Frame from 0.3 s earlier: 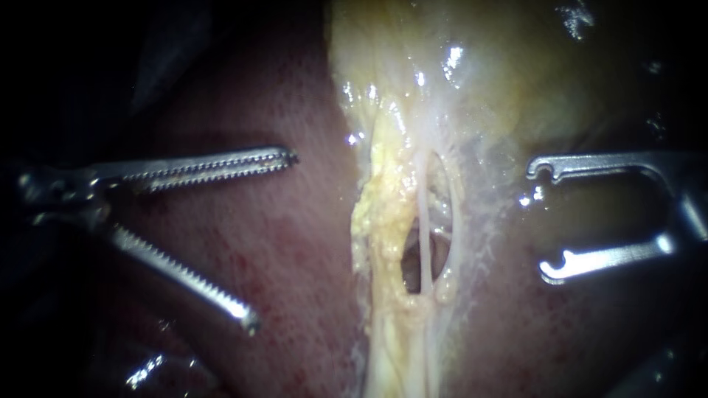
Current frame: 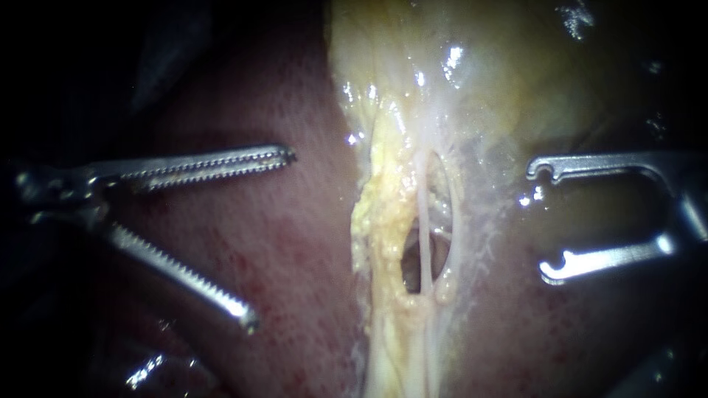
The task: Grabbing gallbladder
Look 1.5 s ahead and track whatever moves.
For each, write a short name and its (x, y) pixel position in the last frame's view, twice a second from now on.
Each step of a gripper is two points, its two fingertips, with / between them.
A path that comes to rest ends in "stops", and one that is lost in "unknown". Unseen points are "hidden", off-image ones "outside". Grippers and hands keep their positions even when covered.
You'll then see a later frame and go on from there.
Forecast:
left gripper: (294, 156)/(254, 327) (285, 161)/(248, 328) (320, 172)/(298, 310) (354, 184)/(348, 292)

